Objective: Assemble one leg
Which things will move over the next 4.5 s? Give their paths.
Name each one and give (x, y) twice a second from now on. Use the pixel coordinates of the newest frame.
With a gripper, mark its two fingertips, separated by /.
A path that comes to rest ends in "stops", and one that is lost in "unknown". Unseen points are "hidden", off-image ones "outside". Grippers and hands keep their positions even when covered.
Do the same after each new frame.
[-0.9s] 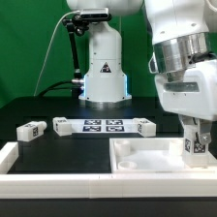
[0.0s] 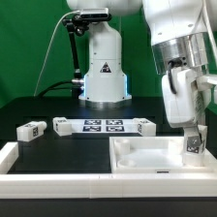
white table leg with tags: (195, 146) (194, 145) (194, 145) (195, 145) (195, 145) (195, 145) (195, 145) (193, 145) (189, 145) (188, 145)
white square tabletop: (160, 157) (160, 157) (160, 157) (160, 157) (160, 157) (160, 157) (160, 155) (157, 152) (155, 152) (155, 156)
gripper: (201, 139)/(198, 143) (184, 136)/(204, 144) (179, 141)/outside (180, 142)/(215, 142) (186, 142)/(205, 142) (190, 140)/(203, 144) (196, 139)/(199, 144) (197, 138)/(195, 143) (196, 138)/(192, 145) (196, 136)/(191, 147)

